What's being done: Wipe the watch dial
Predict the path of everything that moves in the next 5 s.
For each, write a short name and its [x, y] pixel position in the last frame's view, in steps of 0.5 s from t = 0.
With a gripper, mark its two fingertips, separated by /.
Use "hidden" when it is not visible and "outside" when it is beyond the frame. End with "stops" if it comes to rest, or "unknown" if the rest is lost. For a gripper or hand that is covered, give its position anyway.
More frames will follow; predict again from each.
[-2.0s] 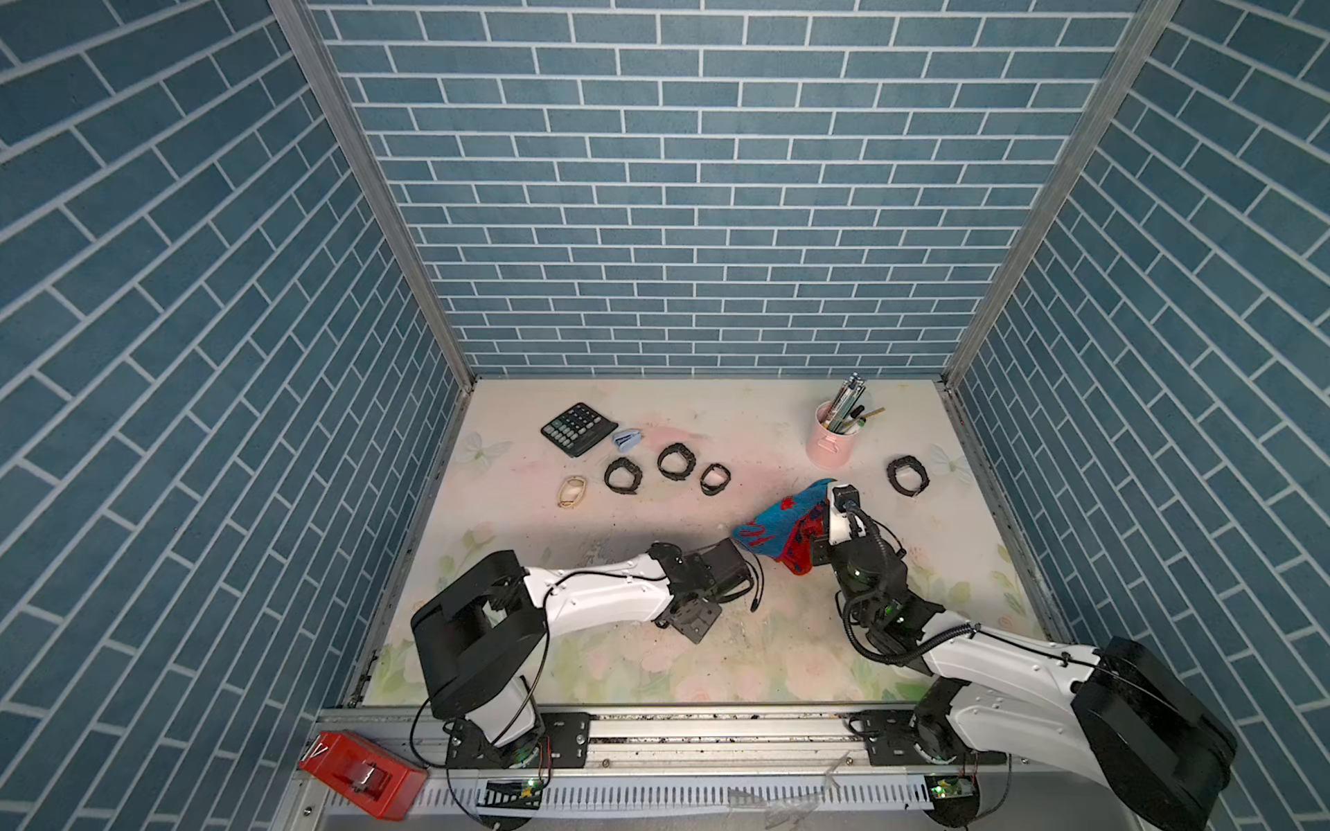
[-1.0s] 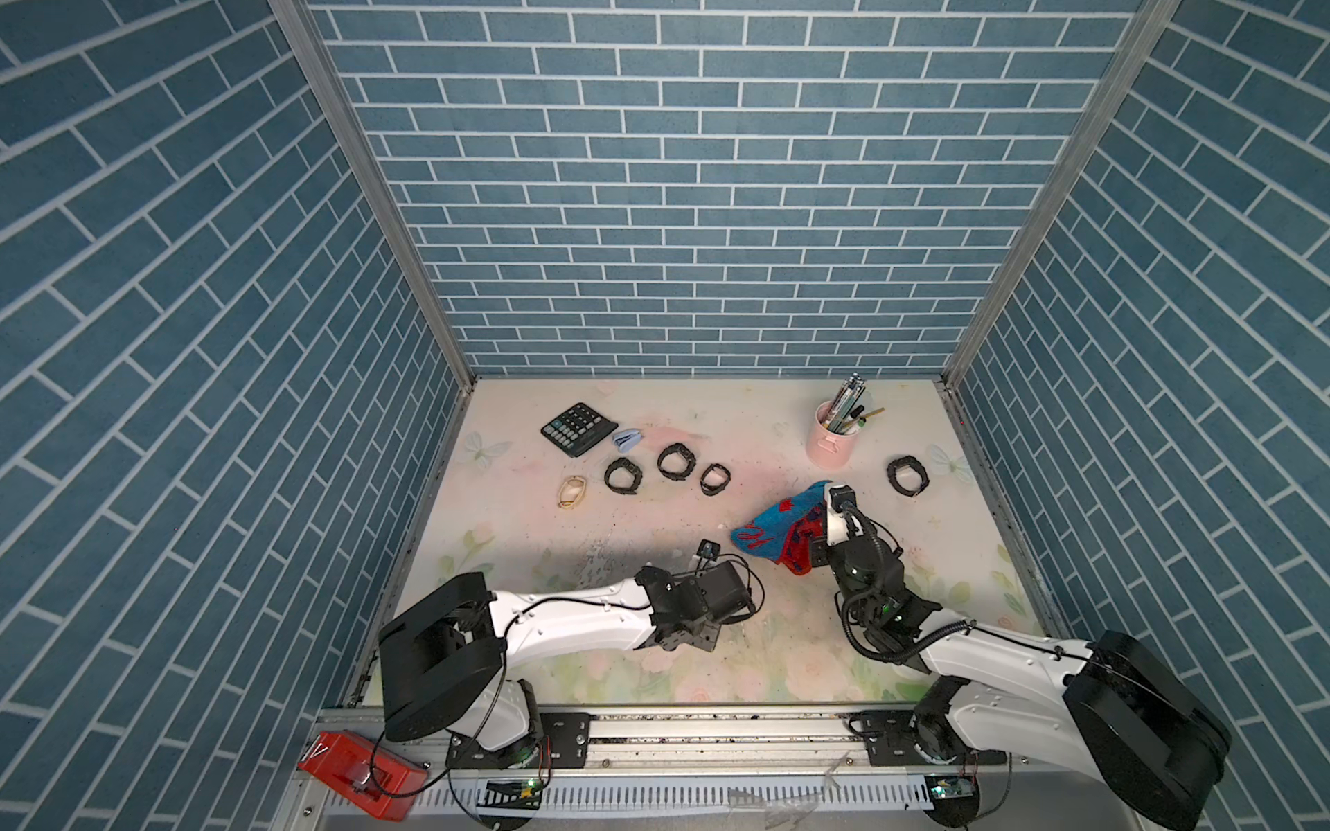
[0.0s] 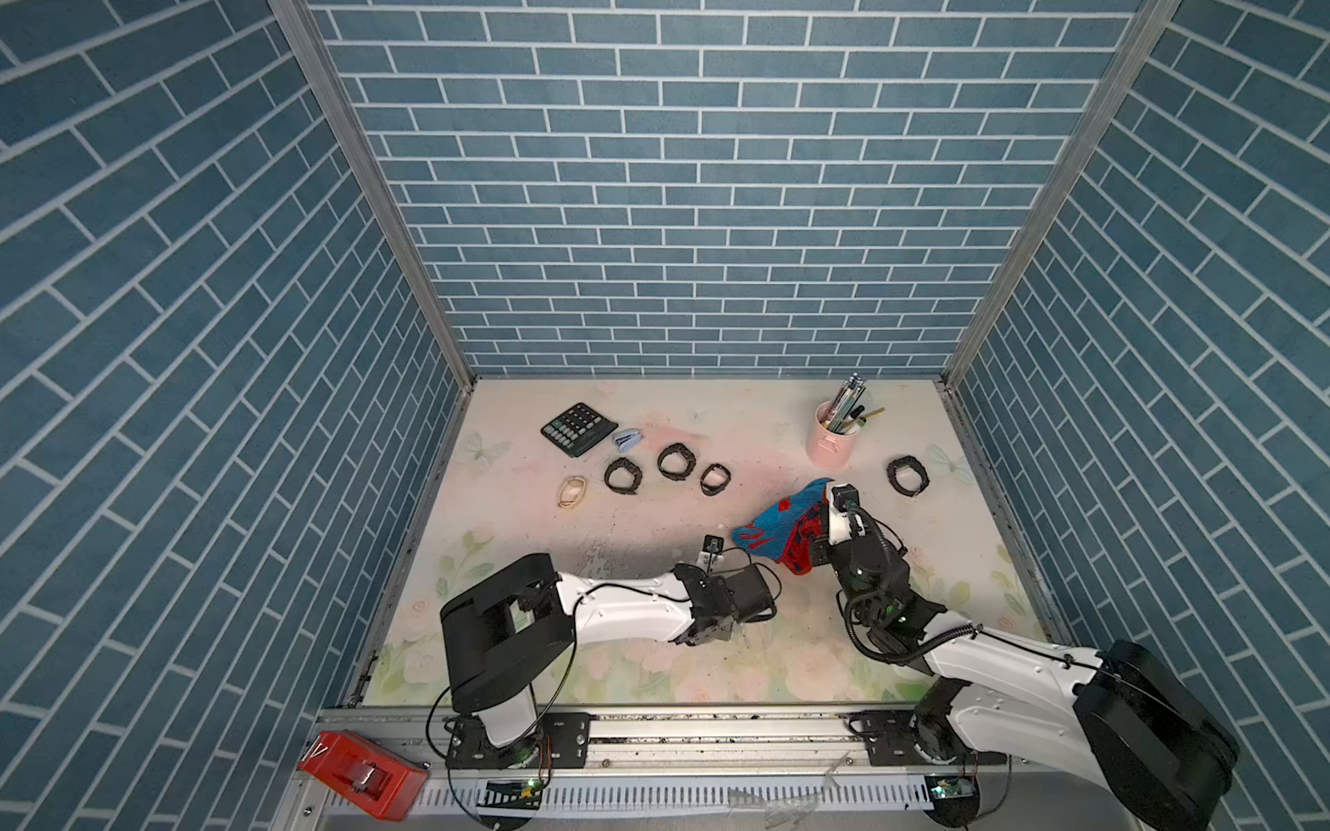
blue and red cloth: [788, 528] [788, 528] [788, 528] [788, 528] [788, 528] [789, 526] [792, 523] [794, 521] [783, 526] [787, 544] [790, 555]
rose-gold watch with pale strap: hidden hidden hidden hidden hidden hidden hidden [774, 595] [756, 597] [738, 594] [721, 590]
left gripper: [719, 592]/[742, 605] [719, 594]/[738, 605] [705, 598]/[715, 605] [710, 597]/[716, 601] [717, 597]/[724, 602] [732, 595]/[737, 600] [758, 593]/[761, 600] [772, 595]/[774, 603] [755, 602]/[757, 610] [736, 600]/[739, 606] [719, 594]/[721, 602]
right gripper: [823, 492]/[831, 492] [823, 492]/[831, 492] [823, 492]/[831, 492] [821, 492]/[829, 492] [822, 492]/[830, 492] [823, 489]/[831, 489] [823, 487]/[831, 486] [818, 486]/[826, 483] [806, 493]/[813, 487] [836, 525]/[841, 515] [827, 521]/[833, 505]

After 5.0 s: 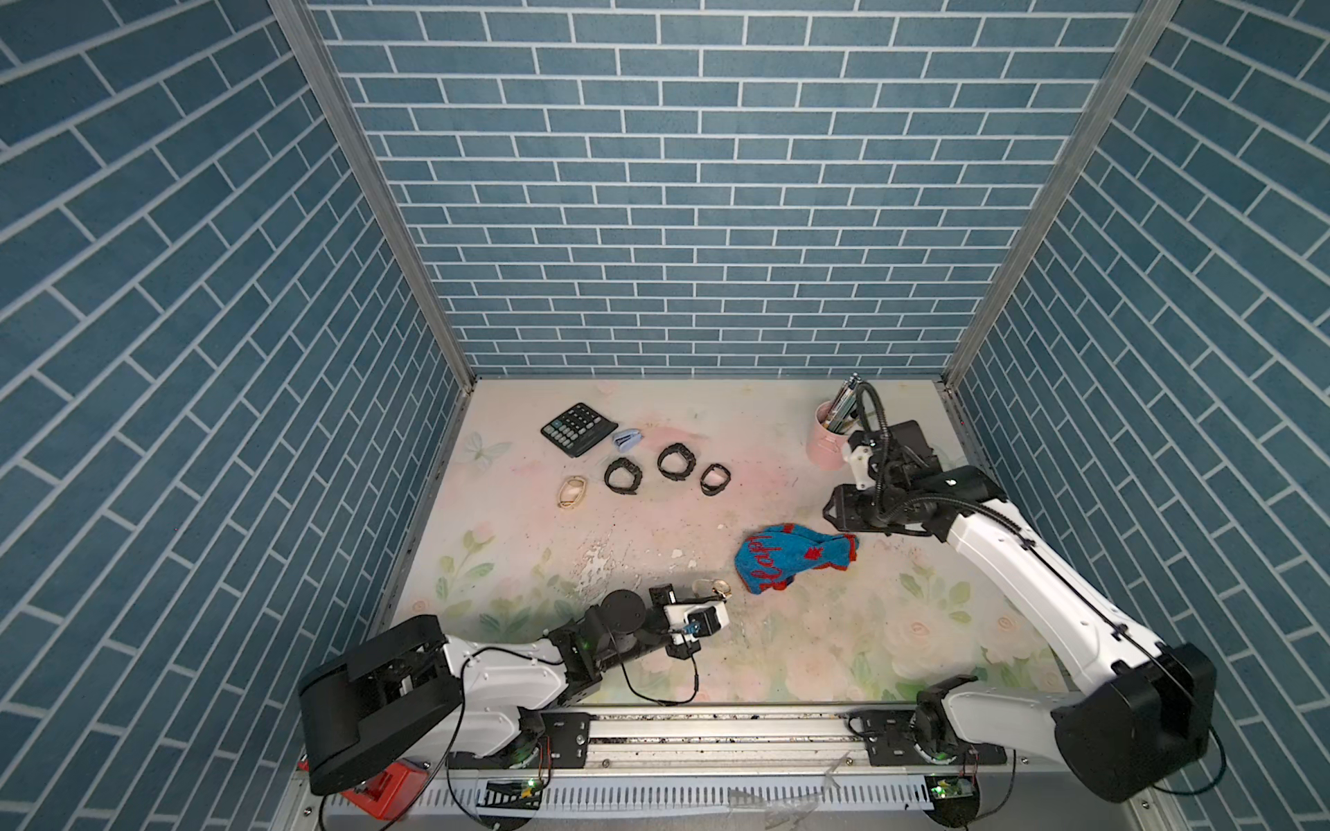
blue and red cloth: [790, 555] [790, 555] [784, 551] [768, 548] [756, 565] [761, 568] [763, 572] [765, 575] [763, 575] [773, 559] [767, 588]
rose-gold watch with pale strap: [721, 590] [715, 594] [719, 593] [728, 595] [729, 604] [719, 602] [707, 602] [696, 602] [706, 602] [731, 596] [736, 600]
left gripper: [719, 594]/[721, 602] [713, 598]/[715, 605] [717, 598]/[719, 604] [726, 599]/[728, 605] [727, 608]/[729, 615] [717, 607]/[719, 613] [705, 607]/[709, 613] [694, 607]/[698, 613] [705, 607]/[706, 613] [729, 600]/[731, 607] [734, 605]/[736, 611]
right gripper: [827, 521]/[833, 505] [760, 546]/[764, 530] [760, 544]/[765, 533] [766, 540]/[769, 532] [767, 563]/[769, 554] [787, 555]/[789, 544] [763, 567]/[764, 554] [740, 580]/[740, 563] [750, 580]/[750, 571] [773, 551]/[775, 542] [781, 596]/[781, 586]

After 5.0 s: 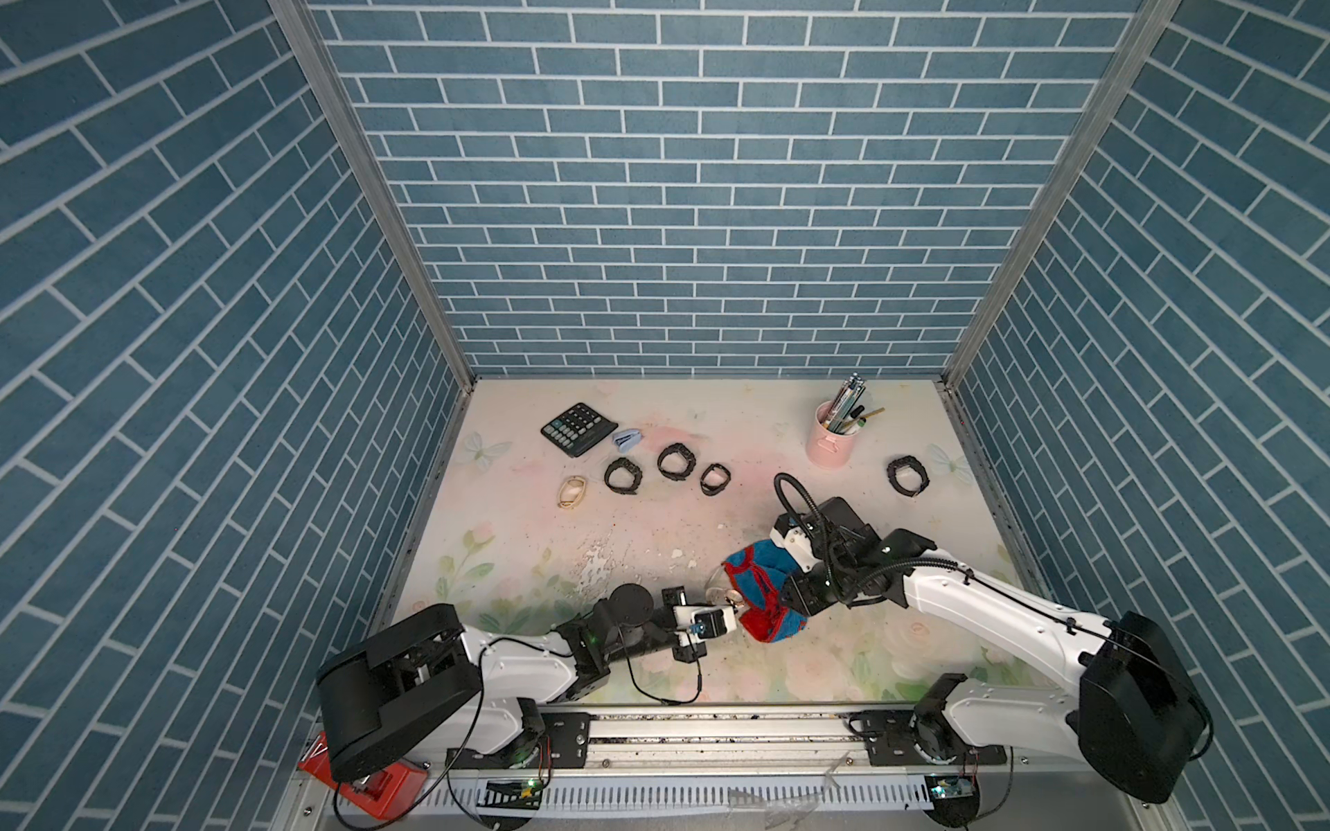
right gripper: [781, 596]/[781, 586] [765, 584]/[765, 567] [759, 588]/[758, 573] [751, 599]/[750, 588] [744, 611]/[742, 602] [738, 609]/[736, 602] [736, 607]/[734, 601] [743, 601]/[741, 595] [746, 604]/[744, 598] [734, 605]/[732, 598] [723, 605]/[721, 598]

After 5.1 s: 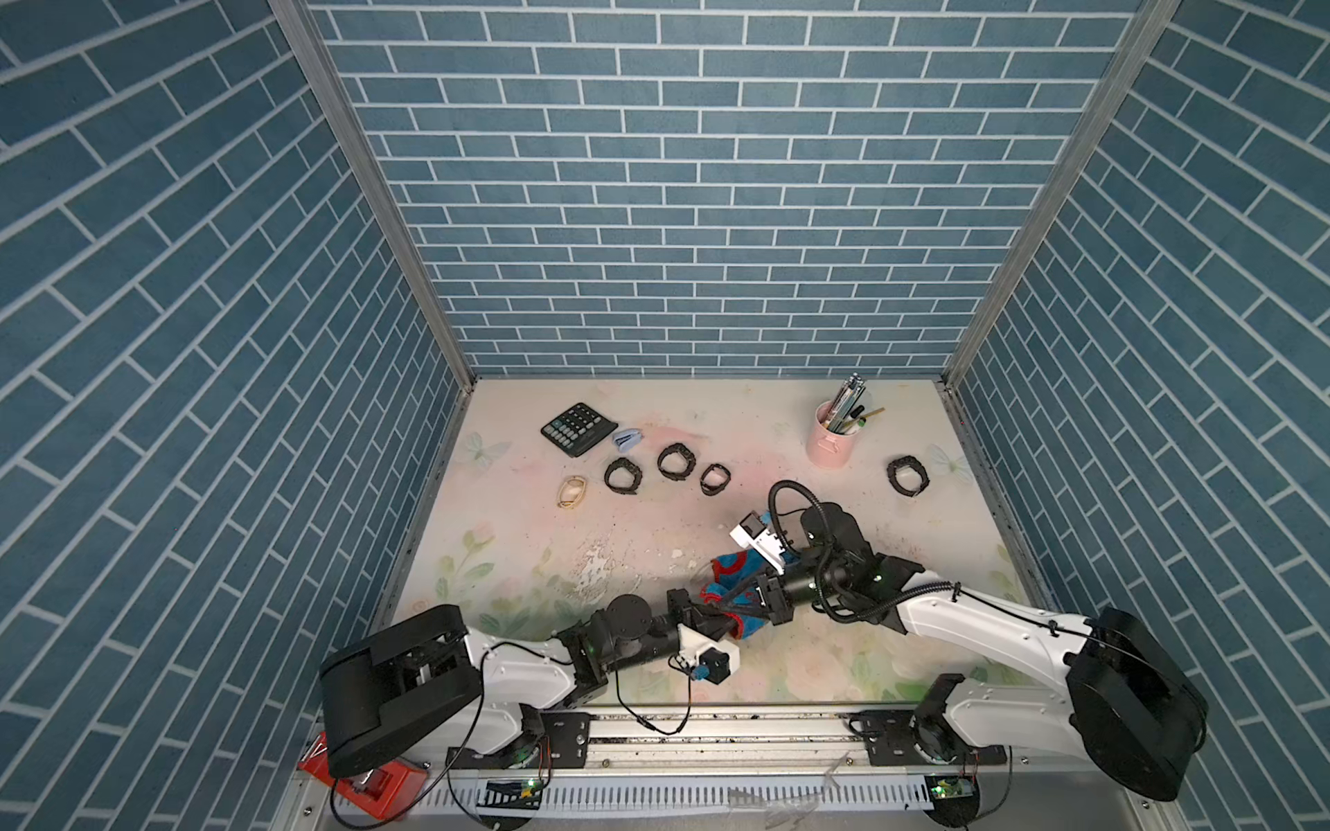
rose-gold watch with pale strap: [727, 609] [726, 601] [728, 586] [729, 578] [729, 578] [728, 580] [727, 572] [740, 584] [762, 629] [772, 659] [774, 664]
left gripper: [734, 617]/[731, 625] [734, 606]/[734, 615] [737, 591]/[740, 599] [736, 584]/[741, 593] [740, 587]/[744, 595] [739, 591]/[743, 599] [735, 582]/[740, 590] [744, 594]/[747, 603] [764, 641]/[763, 652] [774, 672]/[772, 682] [776, 676]/[775, 687]
right gripper: [721, 605]/[719, 598] [731, 597]/[730, 590] [749, 584]/[749, 576] [753, 577]/[753, 568] [741, 576]/[741, 568] [741, 588]/[741, 580] [753, 600]/[753, 592] [777, 601]/[778, 592] [803, 591]/[807, 580] [813, 593]/[820, 582] [819, 594]/[825, 584]

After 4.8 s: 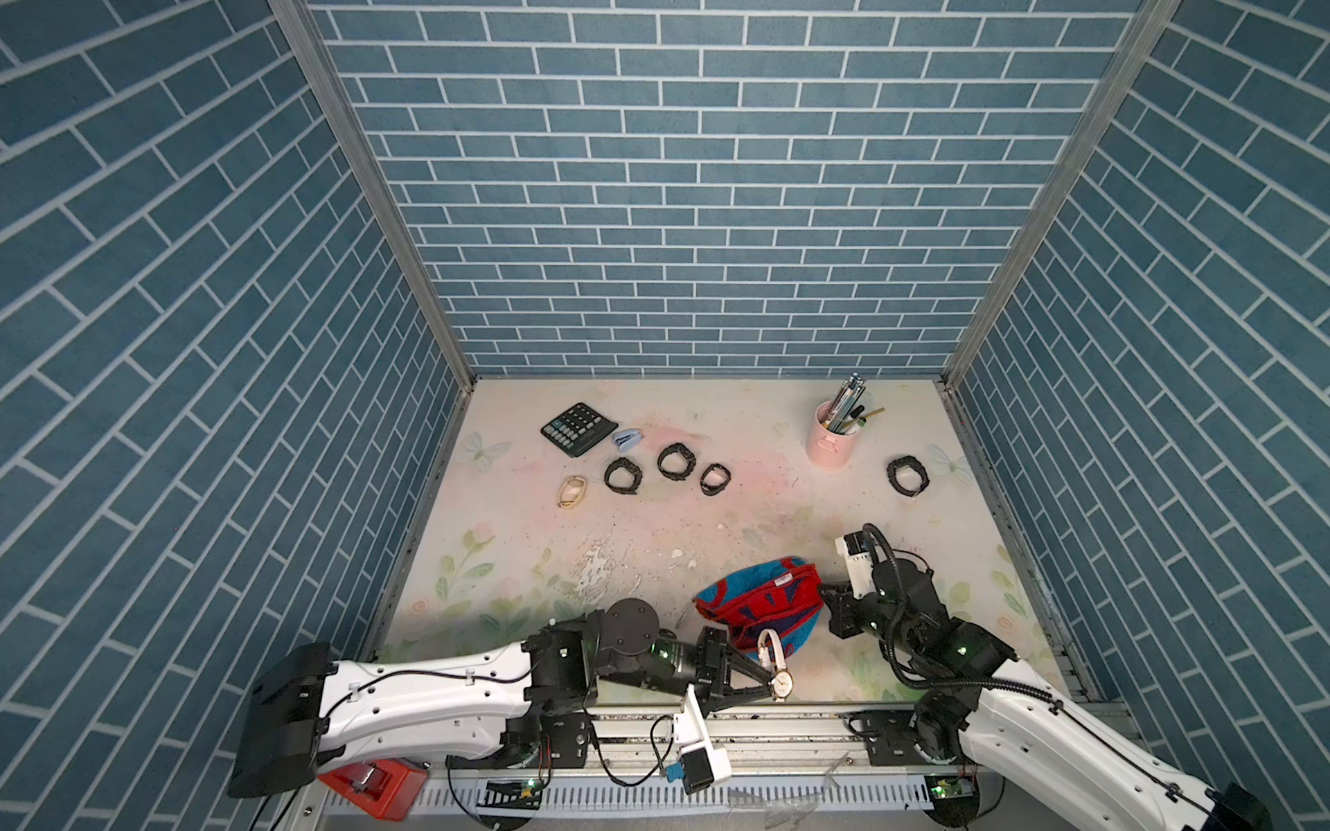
rose-gold watch with pale strap: [775, 667] [772, 659] [775, 651] [779, 607] [767, 537] [737, 466] hidden hidden hidden [667, 505] [667, 505]
left gripper: [777, 679]/[775, 690] [774, 672]/[774, 682] [777, 663]/[777, 674] [784, 616]/[784, 627] [772, 543]/[773, 552] [736, 469]/[740, 475] [706, 472]/[712, 478] [681, 491]/[689, 499] [671, 491]/[686, 503] [664, 480]/[686, 494] [633, 489]/[658, 502]
right gripper: [819, 594]/[825, 584] [819, 594]/[825, 584] [817, 594]/[827, 582] [826, 574]/[852, 568] [849, 546]/[894, 546] [853, 535]/[904, 537] [852, 536]/[904, 538] [847, 541]/[899, 543] [843, 542]/[895, 544] [842, 540]/[894, 543] [842, 519]/[895, 520]

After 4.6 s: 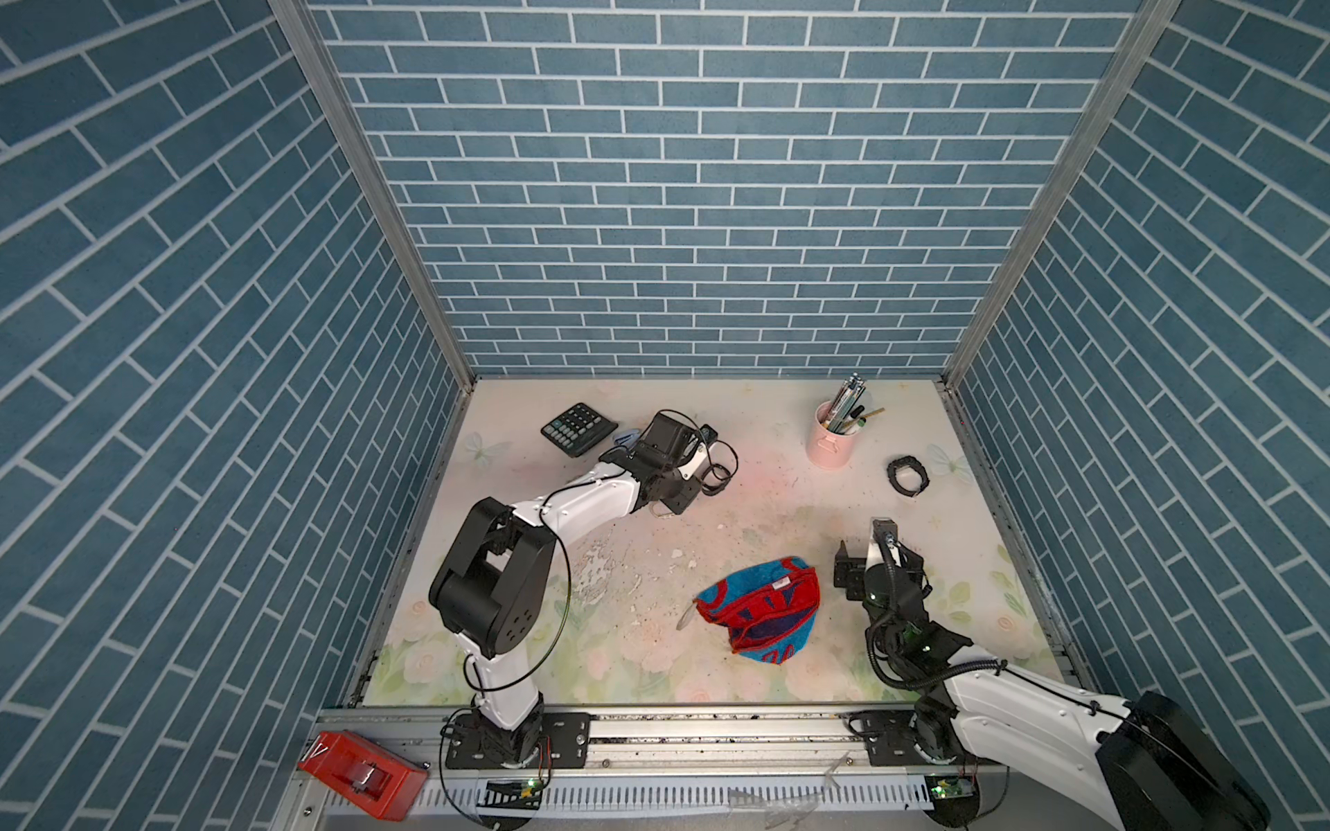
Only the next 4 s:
left gripper: [663, 478]/[686, 492] [625, 491]/[652, 504] [588, 505]/[617, 515] [549, 513]/[588, 517] [530, 503]/[588, 509] [526, 494]/[584, 501] [526, 480]/[582, 486] stops
right gripper: [842, 540]/[894, 542] [843, 513]/[896, 514] [844, 486]/[898, 486] [914, 484]/[964, 492] [898, 499]/[948, 507] [885, 494]/[937, 501] stops

